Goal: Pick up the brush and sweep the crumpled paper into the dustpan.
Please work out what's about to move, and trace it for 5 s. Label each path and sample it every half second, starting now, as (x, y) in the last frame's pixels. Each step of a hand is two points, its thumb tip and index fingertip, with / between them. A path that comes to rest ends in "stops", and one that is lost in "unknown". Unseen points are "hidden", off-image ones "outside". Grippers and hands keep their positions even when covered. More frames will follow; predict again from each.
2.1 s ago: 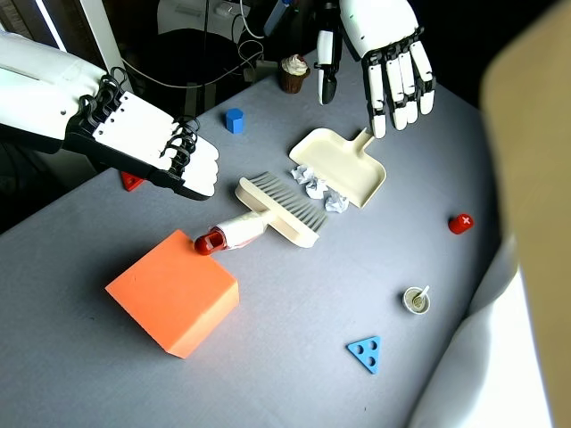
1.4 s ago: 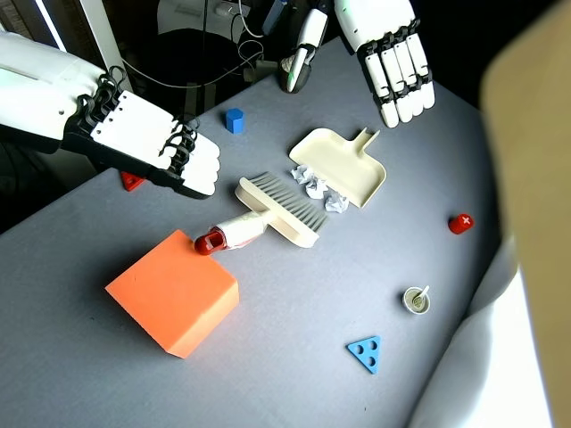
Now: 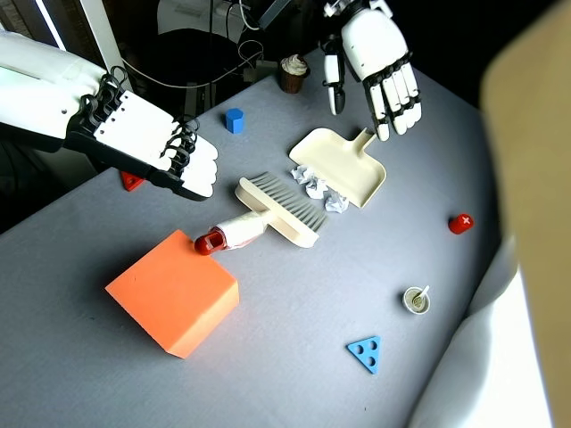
cream dustpan: (339, 166) (339, 166) (339, 166) (339, 167) (333, 163) (327, 159) (343, 162) (343, 172) stops
left robot hand: (165, 177)/(214, 152) (165, 177)/(214, 153) (165, 177)/(214, 154) (165, 177)/(214, 154) (166, 177)/(216, 154) (167, 176)/(219, 153) (154, 184)/(215, 161) (131, 202)/(211, 183) (136, 210)/(230, 196) (168, 205)/(258, 192) (194, 214)/(278, 207)
right robot hand: (336, 113)/(384, 139) (335, 119)/(379, 144) (333, 125)/(375, 149) (331, 131)/(370, 154) (337, 132)/(368, 150) (343, 133)/(367, 146) (360, 134)/(384, 146) (361, 143)/(385, 157) stops

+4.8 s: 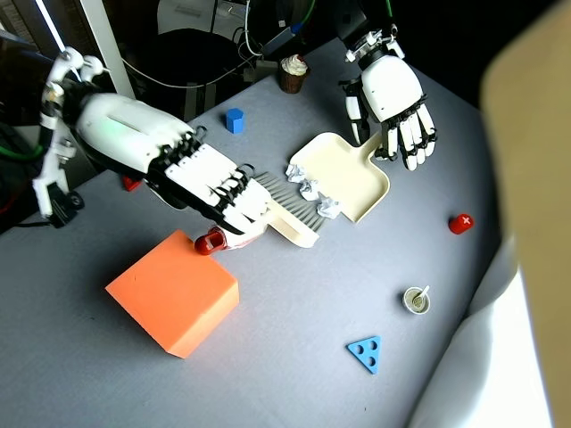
cream brush with red-tipped handle: (266, 215) (266, 215) (266, 215) (263, 215) (250, 213) (242, 206) (249, 209) (261, 195) (271, 189) (280, 195) (299, 185)
left robot hand: (181, 205)/(269, 197) (212, 223)/(294, 221) (235, 225)/(315, 237) (239, 228)/(307, 238) (229, 232)/(271, 238) (212, 241)/(262, 237) (217, 247)/(284, 237) (238, 240)/(295, 231) (256, 237)/(304, 228) (268, 240)/(310, 231) (293, 225)/(331, 217)

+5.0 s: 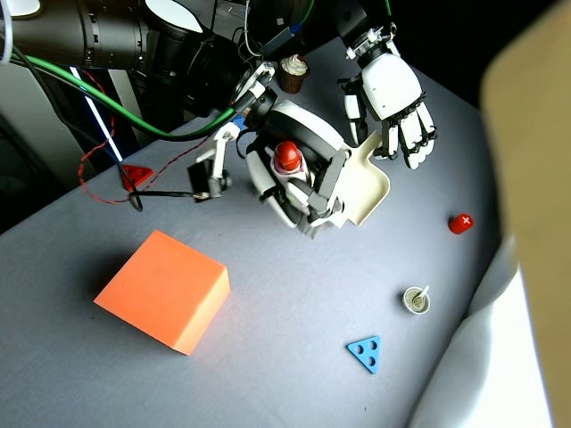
cream brush with red-tipped handle: (299, 185) (311, 170) (311, 170) (310, 171) (313, 165) (305, 172) (282, 191) (244, 214) (219, 224) (194, 235) (203, 227)
left robot hand: (293, 225)/(331, 217) (311, 207)/(345, 194) (317, 205)/(348, 191) (316, 206)/(347, 193) (320, 199)/(350, 184) (311, 210)/(344, 193) (282, 235)/(323, 219) (211, 259)/(281, 240) (184, 270)/(251, 255) (156, 281)/(221, 269) (175, 268)/(240, 263)
right robot hand: (359, 144)/(382, 157) (361, 144)/(384, 157) (361, 144)/(384, 157) (362, 144)/(385, 157) (361, 145)/(384, 158) (360, 145)/(384, 158) (360, 145)/(384, 158) (360, 145)/(386, 159) (358, 144)/(400, 165) (356, 143)/(413, 171) (363, 134)/(426, 162)

